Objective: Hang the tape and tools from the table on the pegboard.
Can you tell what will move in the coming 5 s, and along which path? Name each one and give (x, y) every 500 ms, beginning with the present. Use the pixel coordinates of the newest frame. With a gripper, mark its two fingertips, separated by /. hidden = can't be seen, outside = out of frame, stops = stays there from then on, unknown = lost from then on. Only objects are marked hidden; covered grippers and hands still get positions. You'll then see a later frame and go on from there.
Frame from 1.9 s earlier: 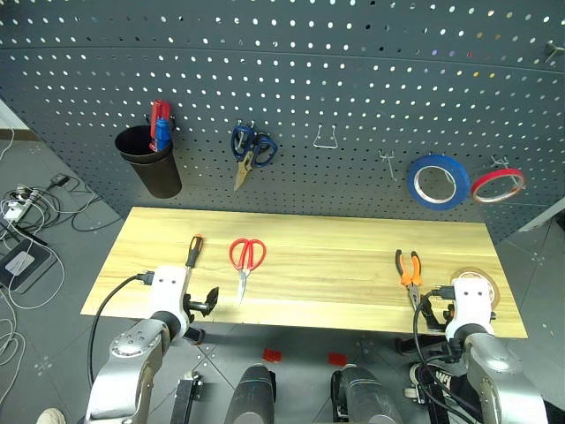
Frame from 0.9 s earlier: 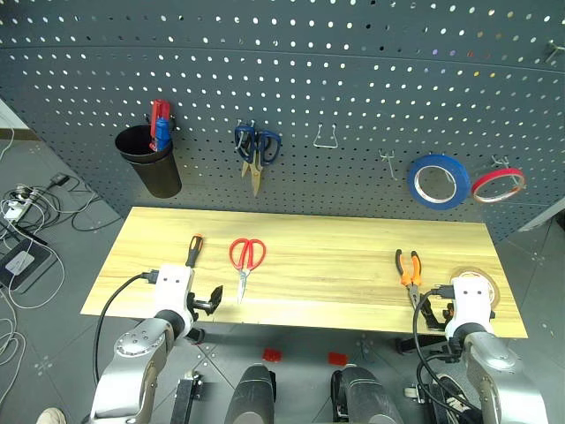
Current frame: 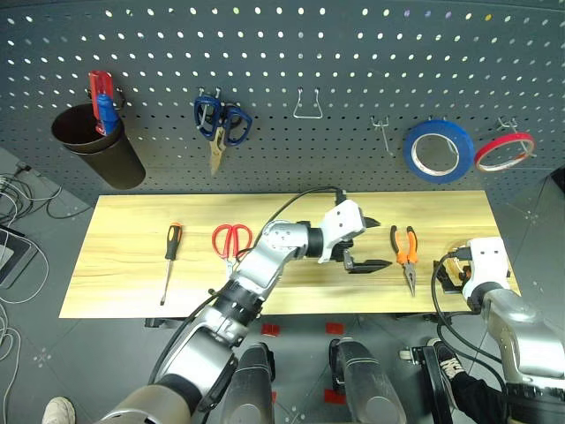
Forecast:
yellow tape roll: (471, 261) (465, 250) (459, 241) (452, 232) (444, 222) (419, 183) (390, 182) (362, 225) (357, 236) (359, 229) (360, 223)
orange-handled pliers: (406, 255) (410, 246) (409, 246) (409, 247) (411, 254) (409, 264) (409, 271) (410, 272) (411, 270) (415, 264) (418, 259)
red-handled scissors: (230, 252) (226, 243) (226, 244) (226, 245) (230, 249) (236, 256) (240, 260) (240, 260) (241, 258) (241, 251) (240, 245)
black and orange screwdriver: (170, 255) (163, 247) (164, 248) (165, 249) (172, 252) (178, 256) (182, 259) (183, 260) (185, 257) (184, 250) (181, 245)
left gripper: (381, 224)/(393, 262) (408, 228)/(412, 269) (392, 222)/(401, 263) (376, 215)/(389, 256) (356, 207)/(374, 246) (350, 191)/(372, 226) (345, 183)/(370, 215) (342, 184)/(367, 217) (310, 223)/(333, 252) (302, 231)/(325, 259) (310, 223)/(332, 252)
right gripper: (436, 263)/(484, 264) (439, 250)/(479, 252) (430, 244)/(459, 244) (420, 238)/(439, 235) (408, 233)/(418, 229) (385, 201)/(396, 195) (363, 197)/(386, 182) (357, 212)/(390, 187) (340, 242)/(366, 215) (338, 244)/(364, 225) (340, 234)/(369, 222)

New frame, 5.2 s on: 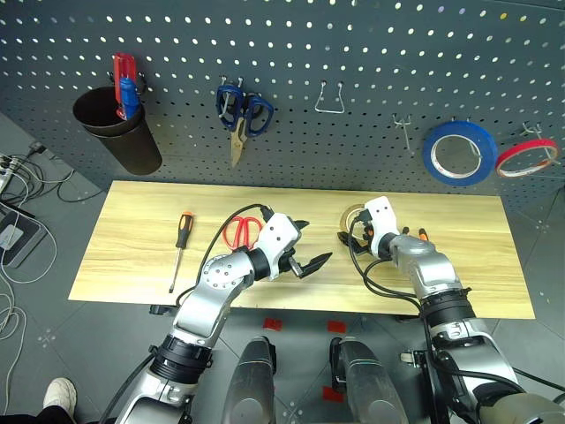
yellow tape roll: (360, 222) (361, 222) (372, 224) (398, 209) (404, 188) (404, 171) (396, 164) (383, 157) (381, 150) (386, 139) (388, 139)
orange-handled pliers: (418, 258) (418, 257) (419, 258) (415, 266) (413, 271) (412, 274) (412, 273) (412, 271) (413, 264) (414, 256) (413, 254)
red-handled scissors: (240, 245) (240, 245) (241, 245) (243, 250) (244, 254) (245, 256) (244, 257) (243, 256) (240, 252) (237, 246) (237, 245)
black and orange screwdriver: (181, 245) (181, 245) (181, 245) (185, 249) (188, 254) (189, 256) (189, 256) (187, 257) (181, 253) (178, 247) (178, 247)
left gripper: (310, 223)/(333, 253) (311, 219)/(334, 249) (314, 226)/(337, 257) (305, 210)/(331, 242) (306, 201)/(335, 233) (309, 195)/(340, 228) (315, 203)/(344, 237) (320, 235)/(340, 271) (322, 234)/(340, 271) (322, 237)/(341, 275) (327, 236)/(345, 275)
right gripper: (337, 233)/(368, 221) (347, 237)/(365, 226) (356, 239)/(366, 232) (369, 225)/(378, 218) (374, 205)/(384, 198) (372, 197)/(388, 187) (369, 227)/(404, 208) (405, 242)/(448, 233) (399, 247)/(437, 240) (396, 251)/(430, 245) (399, 250)/(423, 245)

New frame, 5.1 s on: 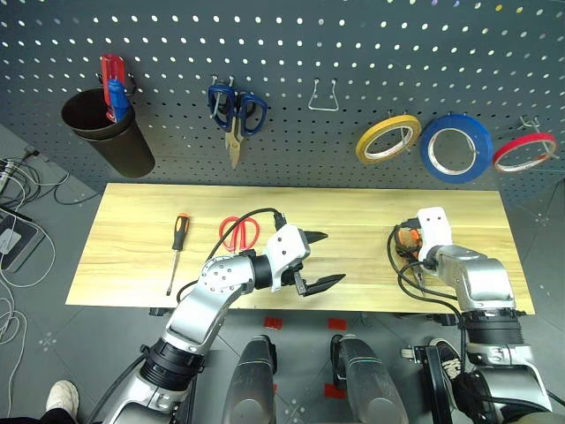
yellow tape roll: (388, 139) (394, 142) (395, 153) (403, 163) (405, 163) (404, 163) (403, 163) (401, 163) (400, 163) (403, 148) (407, 135)
orange-handled pliers: (412, 254) (352, 235) (332, 158) (329, 83) (335, 75) (337, 71) (341, 76) (346, 112) (342, 108) (341, 88) (341, 69)
red-handled scissors: (237, 245) (238, 246) (245, 251) (250, 255) (250, 255) (250, 255) (250, 255) (250, 255) (250, 255) (245, 246) (241, 238)
black and orange screwdriver: (177, 246) (179, 247) (187, 249) (192, 252) (192, 252) (192, 252) (192, 252) (192, 252) (192, 252) (186, 244) (180, 237)
left gripper: (328, 236)/(346, 275) (302, 236)/(327, 271) (284, 196)/(317, 222) (277, 156)/(317, 176) (283, 149)/(322, 170) (285, 148)/(324, 169) (286, 148)/(324, 170) (288, 150)/(326, 174) (253, 202)/(298, 213) (217, 241)/(265, 246) (204, 258)/(248, 259)
right gripper: (399, 250)/(421, 245) (335, 237)/(358, 222) (313, 161)/(346, 141) (308, 85)/(347, 62) (313, 75)/(351, 54) (315, 71)/(354, 50) (317, 70)/(360, 51) (319, 99)/(369, 85) (327, 185)/(364, 156) (313, 248)/(334, 209) (300, 281)/(312, 236)

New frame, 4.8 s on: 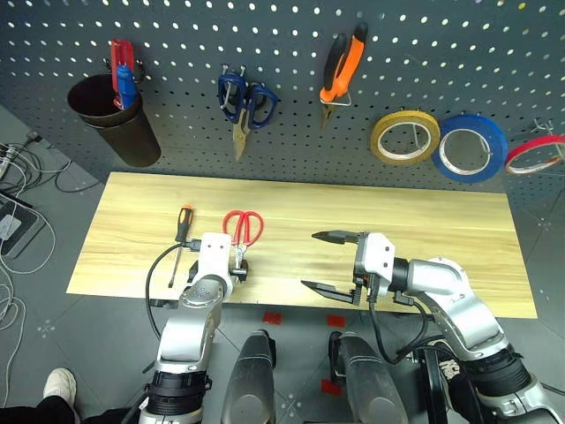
yellow tape roll: (404, 137) (411, 132) (412, 130) (412, 136) (404, 153) (398, 161) (403, 163) (400, 166) (398, 162) (408, 147) (412, 133)
orange-handled pliers: (341, 72) (341, 64) (340, 63) (342, 71) (345, 94) (344, 105) (344, 108) (343, 111) (343, 107) (347, 85) (349, 65)
red-handled scissors: (241, 239) (240, 236) (242, 234) (251, 223) (241, 182) (237, 158) (246, 159) (254, 163) (259, 142) (250, 125) (242, 109)
black and orange screwdriver: (181, 238) (179, 236) (178, 236) (181, 238) (188, 246) (192, 250) (193, 251) (194, 254) (193, 251) (188, 241) (182, 233)
left gripper: (198, 261)/(245, 263) (215, 252)/(252, 254) (236, 250)/(241, 251) (239, 240)/(245, 241) (225, 203)/(232, 205) (221, 179)/(229, 182) (228, 180)/(236, 182) (230, 189)/(243, 195) (207, 197)/(244, 212) (167, 216)/(211, 225) (148, 222)/(191, 226)
right gripper: (300, 281)/(312, 236) (299, 281)/(312, 236) (298, 274)/(311, 231) (317, 251)/(337, 212) (323, 231)/(347, 192) (320, 219)/(347, 181) (321, 220)/(348, 183) (322, 219)/(349, 183) (318, 224)/(344, 187) (300, 241)/(319, 201) (287, 247)/(304, 205)

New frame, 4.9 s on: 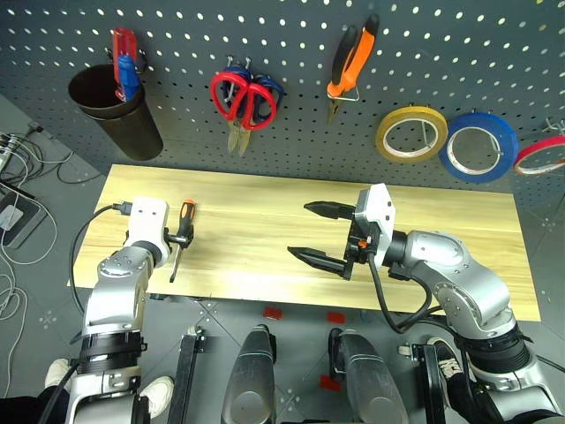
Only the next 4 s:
yellow tape roll: (411, 134) (416, 130) (421, 126) (424, 131) (427, 147) (427, 155) (425, 159) (423, 165) (417, 165)
orange-handled pliers: (349, 66) (350, 61) (350, 55) (358, 60) (367, 81) (369, 89) (369, 95) (367, 104) (365, 108)
red-handled scissors: (242, 110) (241, 105) (241, 100) (248, 103) (268, 116) (274, 122) (273, 125) (278, 134) (279, 136)
black and orange screwdriver: (183, 233) (181, 231) (178, 228) (192, 210) (166, 73) (154, 46) (145, 49) (162, 90) (162, 93)
left gripper: (146, 223)/(192, 227) (159, 219)/(188, 222) (173, 215)/(185, 217) (190, 195)/(202, 198) (157, 57)/(177, 60) (143, 25)/(163, 26) (131, 23)/(151, 22) (104, 37)/(172, 31) (162, 108)/(270, 124)
right gripper: (287, 248)/(304, 206) (286, 244)/(304, 204) (286, 240)/(305, 201) (298, 237)/(317, 198) (285, 178)/(315, 145) (283, 159)/(318, 128) (285, 155)/(320, 125) (283, 155)/(318, 125) (336, 170)/(376, 148)

